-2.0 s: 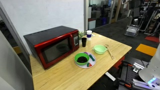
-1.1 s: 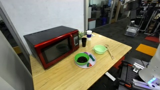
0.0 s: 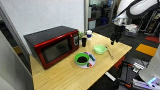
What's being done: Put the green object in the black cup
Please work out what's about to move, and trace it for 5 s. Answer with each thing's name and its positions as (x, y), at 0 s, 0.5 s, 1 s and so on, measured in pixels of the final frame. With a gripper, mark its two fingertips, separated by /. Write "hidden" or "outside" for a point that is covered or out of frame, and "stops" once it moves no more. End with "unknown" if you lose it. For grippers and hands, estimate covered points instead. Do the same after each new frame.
gripper: (116, 42)/(112, 44) (110, 47)/(106, 49) (107, 47)/(102, 49) (107, 47)/(102, 49) (107, 47)/(102, 49) (107, 47)/(102, 49) (106, 48)/(101, 51) (102, 52)/(96, 54) (99, 53)/(93, 55) (98, 54)/(92, 56) (96, 55)/(90, 58)

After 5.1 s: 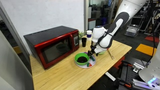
gripper: (96, 56)/(90, 58) (95, 56)/(89, 58) (95, 56)/(89, 58) (94, 56)/(88, 57) (93, 56)/(88, 57) (93, 56)/(88, 57) (94, 56)/(89, 57) (94, 57)/(89, 58) (93, 57)/(89, 58) stops

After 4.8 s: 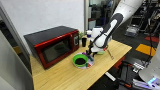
dark green toy cucumber: (90, 58) (90, 58) (90, 58) (91, 58) (91, 58) (92, 57) (90, 53) (90, 48) (92, 40) (92, 36) (89, 34)
gripper: (93, 56)/(88, 57) (92, 57)/(89, 57) (92, 58)/(88, 59) (93, 58)/(89, 59) (93, 58)/(90, 59) (92, 58)/(91, 59) (91, 56)/(90, 56) (89, 49)/(88, 49) (92, 41)/(91, 41) (93, 38)/(91, 37) (89, 37)/(88, 36)

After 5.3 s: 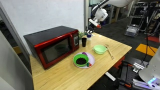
dark green toy cucumber: (87, 32) (86, 31) (86, 33) (86, 35) (85, 37) (85, 38) (84, 39) hidden hidden hidden hidden
gripper: (87, 35)/(86, 34) (85, 34)/(84, 33) (85, 36)/(84, 35) (85, 38)/(84, 37) (84, 39)/(83, 38) (84, 40)/(83, 39) (85, 40)/(83, 38) (85, 39)/(81, 34) (88, 34)/(82, 31) (95, 26)/(87, 24) (103, 27)/(97, 26)

